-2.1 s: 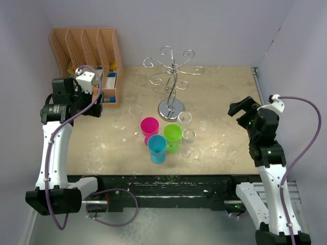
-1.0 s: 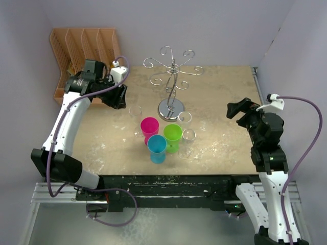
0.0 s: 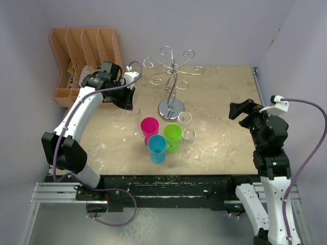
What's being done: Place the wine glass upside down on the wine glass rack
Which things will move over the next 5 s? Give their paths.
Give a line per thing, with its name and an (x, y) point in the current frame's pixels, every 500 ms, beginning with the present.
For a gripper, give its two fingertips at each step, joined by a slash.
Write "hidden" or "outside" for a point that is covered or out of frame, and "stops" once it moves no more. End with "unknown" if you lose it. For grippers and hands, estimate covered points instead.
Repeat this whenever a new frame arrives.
clear wine glass: (136, 121) (123, 112) (114, 74) (113, 42) (118, 20) (176, 35) (193, 41) (202, 47) (204, 48) (206, 47) (213, 36)
robot's left gripper: (132, 109)/(133, 109) (119, 101)/(119, 101) (104, 68)/(105, 68) (94, 43)/(94, 43) (99, 27)/(99, 27) (156, 61)/(156, 61) (176, 67)/(176, 67) (184, 75)/(184, 75) (186, 75)/(186, 75) (188, 74)/(188, 74) (183, 73)/(189, 76)
robot's right gripper: (232, 103)/(250, 110) (234, 102)/(252, 108) (237, 87)/(257, 92) (225, 73)/(235, 73) (220, 58)/(224, 58) (211, 48)/(214, 49) (221, 43)/(220, 42) (217, 32)/(215, 30) (208, 33)/(207, 32) (208, 33)/(207, 33) (216, 19)/(217, 19)

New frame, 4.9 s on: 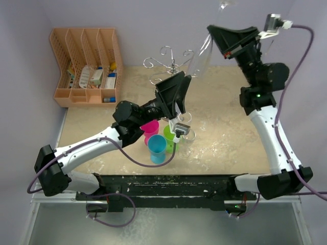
clear wine glass: (210, 37) (234, 26) (223, 45) (212, 55) (201, 56) (189, 56) (186, 62) (182, 67) (184, 71) (189, 67) (188, 63)
robot's left gripper: (185, 74)/(191, 76) (128, 48)/(145, 64) (78, 61)/(106, 76) (85, 76)/(110, 90) (93, 81)/(115, 96) (107, 87)/(125, 103) (107, 87)/(125, 104) (106, 87)/(124, 104) (105, 87)/(123, 104) (104, 87)/(122, 104) (110, 92)/(127, 109)
robot's right gripper: (211, 24)/(211, 24) outside (222, 38)/(224, 37) (210, 47)/(212, 46) (203, 52)/(205, 51) (189, 48)/(190, 46) (185, 56)/(186, 54) (180, 61)/(180, 59) (183, 67)/(184, 65) (189, 61)/(189, 59) (187, 55)/(188, 54)

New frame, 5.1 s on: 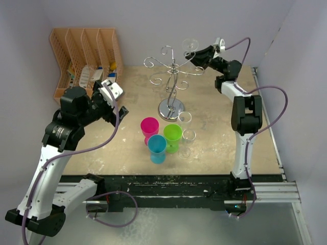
clear wine glass: (187, 142) (187, 142) (187, 142) (187, 142) (187, 142) (187, 142) (187, 142) (187, 142) (187, 142) (192, 140) (218, 118)
robot's left gripper: (113, 94)/(128, 111) (118, 100)/(131, 117) (122, 103)/(132, 121) (146, 108)/(149, 130) (176, 110)/(180, 130) (169, 98)/(177, 120) (141, 88)/(153, 108) (137, 92)/(149, 111) (133, 92)/(146, 111) (132, 94)/(145, 113) (140, 94)/(150, 114)
robot's right gripper: (186, 56)/(186, 54) (183, 61)/(184, 57) (191, 65)/(198, 51) (217, 55)/(234, 55) (222, 85)/(238, 91) (209, 119)/(220, 119) (196, 129)/(205, 128) (190, 134)/(198, 132) (194, 133)/(196, 132) (201, 132)/(202, 132) (228, 114)/(229, 114)

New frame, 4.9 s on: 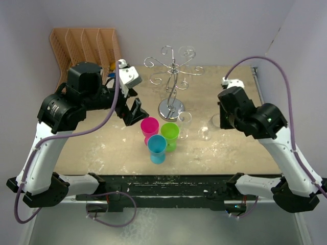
clear wine glass: (213, 126) (257, 59) (212, 39) (177, 28) (160, 33) (146, 37) (134, 36) (127, 37) (123, 40) (113, 41) (122, 46)
robot's left gripper: (139, 95)/(149, 115) (159, 85)/(167, 97) (159, 52)/(162, 53) (152, 36)/(153, 32) (150, 26)/(150, 24) (144, 21)/(144, 20) (132, 14)/(132, 14) (129, 13)/(129, 13) (127, 18)/(127, 18) (117, 26)/(117, 27) (126, 37)/(126, 38)
robot's right gripper: (224, 119)/(225, 119) (274, 69)/(275, 69) (213, 35)/(214, 35) (202, 31)/(203, 31) (178, 38)/(178, 38) (166, 45)/(167, 45) (145, 59)/(146, 59) (133, 64)/(133, 64) (116, 95)/(137, 76) (171, 96)/(196, 76) (175, 104)/(197, 84)

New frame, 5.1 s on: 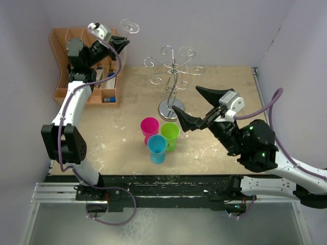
clear wine glass: (124, 47) (137, 59) (148, 64) (157, 66) (160, 67) (159, 67) (158, 64) (159, 65) (161, 67) (162, 66) (161, 61)
robot's left gripper: (128, 39)/(129, 40) (141, 51)/(141, 52) (152, 59)/(152, 60) (159, 60)/(159, 60) (161, 61)/(162, 61) (160, 60)/(160, 61) (159, 56)/(159, 57) (160, 60)/(160, 61) (166, 63)/(166, 64) (168, 60)/(168, 61) (167, 54)/(167, 54)
robot's right gripper: (174, 104)/(196, 86) (175, 102)/(197, 87) (176, 99)/(199, 85) (177, 97)/(201, 84) (172, 98)/(195, 84) (173, 84)/(197, 78) (168, 78)/(191, 73) (169, 75)/(191, 69) (169, 74)/(191, 69) (167, 75)/(189, 69) (165, 75)/(187, 69)

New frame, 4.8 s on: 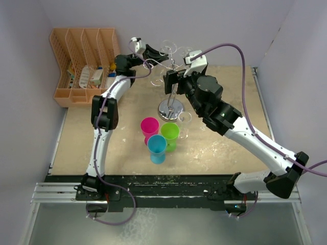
pink plastic goblet: (150, 130) (150, 130) (150, 130) (150, 130) (150, 130) (150, 130) (150, 130) (150, 130) (150, 130) (146, 125) (133, 106)
robot's left gripper: (168, 56)/(168, 57) (164, 55)/(164, 56) (162, 58)/(162, 59) (161, 60)/(162, 64) (155, 55)/(157, 68) (119, 52)/(126, 65) (110, 72)/(120, 82) (128, 117)/(135, 125) (141, 118)/(146, 122) (142, 122)/(143, 123) (129, 98)/(129, 98)
robot's right gripper: (165, 75)/(187, 69) (164, 75)/(186, 69) (163, 75)/(185, 69) (162, 76)/(184, 70) (163, 73)/(185, 67) (166, 68)/(189, 62) (192, 84)/(216, 86) (200, 118)/(219, 112) (192, 117)/(212, 111) (193, 109)/(213, 103) (194, 103)/(214, 97)

